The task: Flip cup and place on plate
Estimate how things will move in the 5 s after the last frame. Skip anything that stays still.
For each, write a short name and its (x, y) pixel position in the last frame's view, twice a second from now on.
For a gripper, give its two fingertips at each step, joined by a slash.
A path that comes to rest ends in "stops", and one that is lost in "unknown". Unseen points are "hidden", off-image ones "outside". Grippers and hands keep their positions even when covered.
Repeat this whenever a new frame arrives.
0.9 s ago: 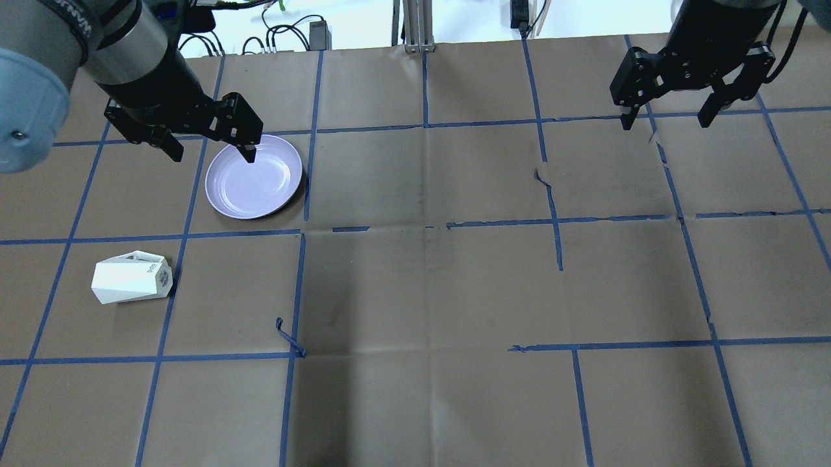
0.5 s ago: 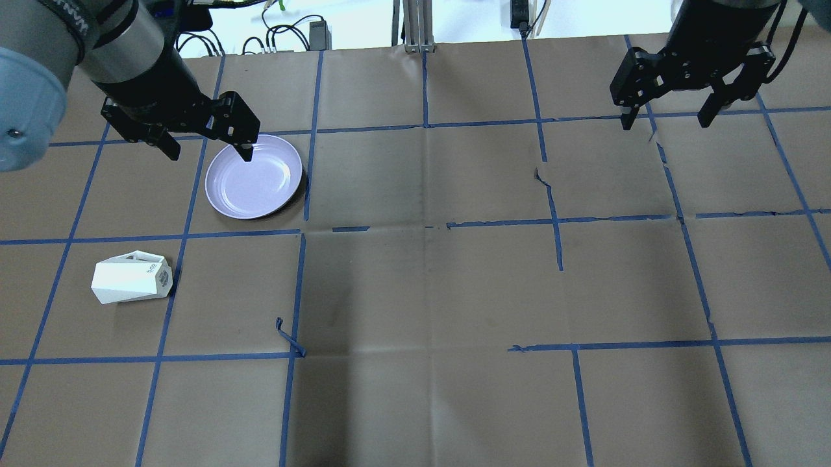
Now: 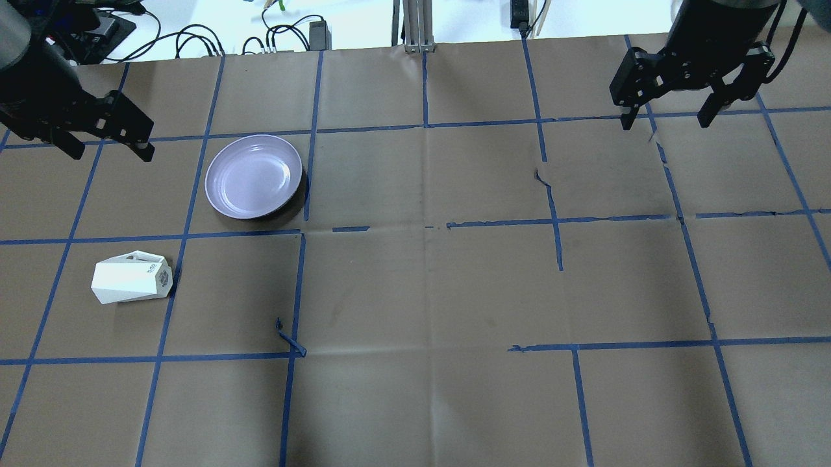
white faceted cup: (132, 278) (132, 278) (132, 278) (132, 278) (132, 278) (132, 278) (132, 274) (126, 254) (112, 217) (131, 175) (196, 161)
robot's left gripper: (86, 154)/(151, 156) outside/(51, 182) outside/(10, 213) (5, 237)/(32, 232) (69, 258)/(82, 250) (107, 270)/(114, 260) (127, 269)/(128, 263) (106, 244)/(106, 243) (100, 195)/(102, 195) (167, 150)/(169, 151) (240, 149)/(242, 150)

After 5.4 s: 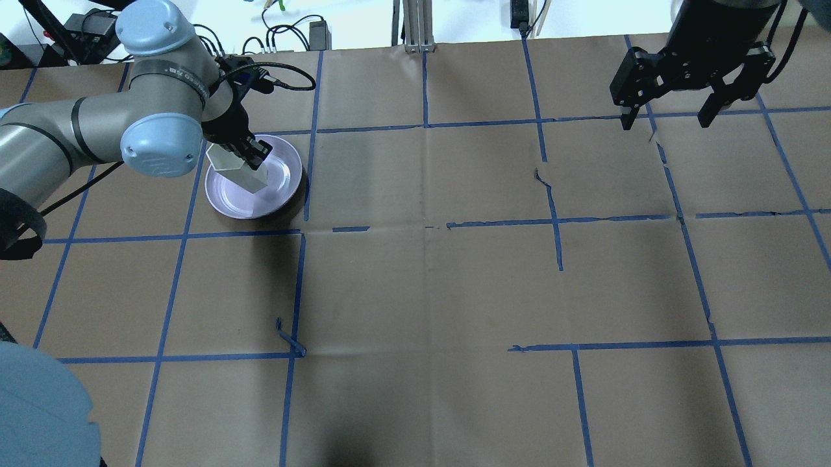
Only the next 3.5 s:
robot's left gripper: (255, 165)/(257, 165) (259, 175)/(260, 176) (252, 179)/(254, 180) (254, 177)/(256, 177) (254, 174)/(263, 179) (232, 155)/(273, 169) (228, 142)/(283, 149) (219, 146)/(282, 150)

